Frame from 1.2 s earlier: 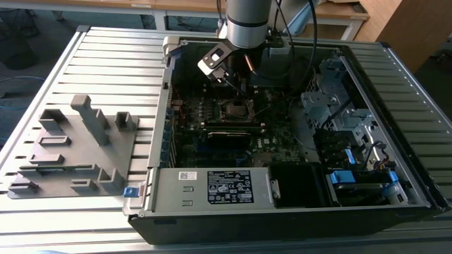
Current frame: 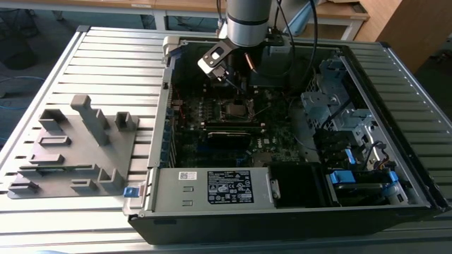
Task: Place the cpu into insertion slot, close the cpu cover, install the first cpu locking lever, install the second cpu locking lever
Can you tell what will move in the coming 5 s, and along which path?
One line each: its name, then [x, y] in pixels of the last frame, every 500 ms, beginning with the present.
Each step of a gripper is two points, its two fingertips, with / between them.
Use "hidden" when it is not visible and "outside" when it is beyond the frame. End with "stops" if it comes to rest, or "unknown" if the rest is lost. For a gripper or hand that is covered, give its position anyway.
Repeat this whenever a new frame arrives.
gripper: [241, 105]/[241, 105] [241, 105]/[241, 105] [243, 105]/[243, 105] [243, 104]/[243, 103] [243, 101]/[243, 101] [244, 98]/[244, 98] [244, 97]/[244, 97] [244, 96]/[244, 96] [245, 96]/[245, 96] [247, 96]/[247, 96] [252, 96]/[252, 96]

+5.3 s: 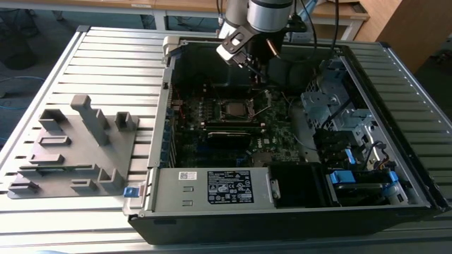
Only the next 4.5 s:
gripper: [255, 96]/[255, 96] [260, 96]/[260, 96] [261, 96]/[261, 96] [262, 95]/[262, 95] [263, 95]/[263, 95] [266, 95]/[266, 95] [266, 95]/[266, 95] [267, 95]/[267, 95] [270, 95]/[270, 95] [274, 95]/[274, 94]

